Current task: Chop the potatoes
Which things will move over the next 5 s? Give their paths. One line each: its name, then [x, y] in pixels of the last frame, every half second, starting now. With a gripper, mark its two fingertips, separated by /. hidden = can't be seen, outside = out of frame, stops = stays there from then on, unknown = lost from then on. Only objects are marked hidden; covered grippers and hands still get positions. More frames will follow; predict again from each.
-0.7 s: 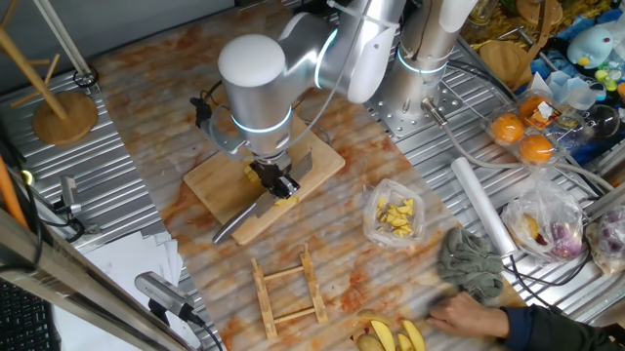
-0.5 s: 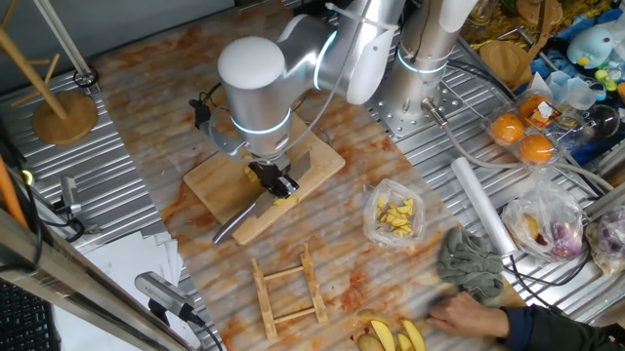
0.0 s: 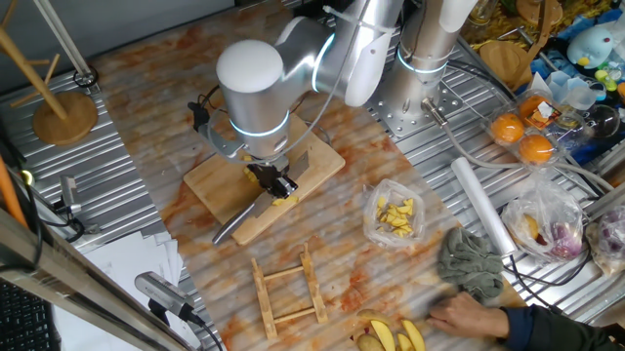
steel kitchen knife: [266, 197] [262, 198] [261, 192] [261, 191] [257, 203] [254, 221] [257, 241] [258, 255] stops
gripper: [276, 196]/[276, 196] [273, 199]/[272, 199] [271, 193]/[271, 192] [272, 188]/[272, 188] [275, 196]/[274, 196] [270, 225]/[269, 224] [277, 252]/[277, 252] [279, 258]/[279, 257] [275, 264]/[275, 264] stops

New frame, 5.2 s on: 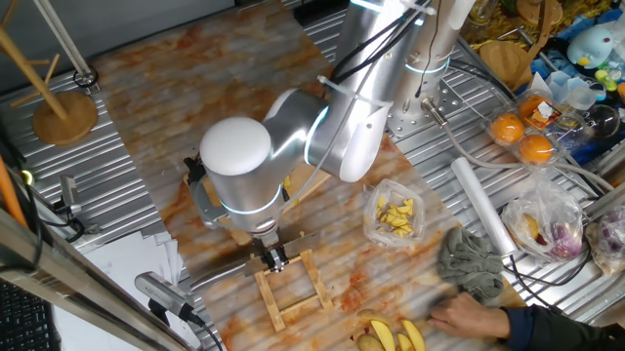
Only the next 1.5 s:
gripper: [277, 263]/[275, 259] [289, 252]/[281, 237] [277, 218]/[272, 208] [268, 169]/[268, 168]

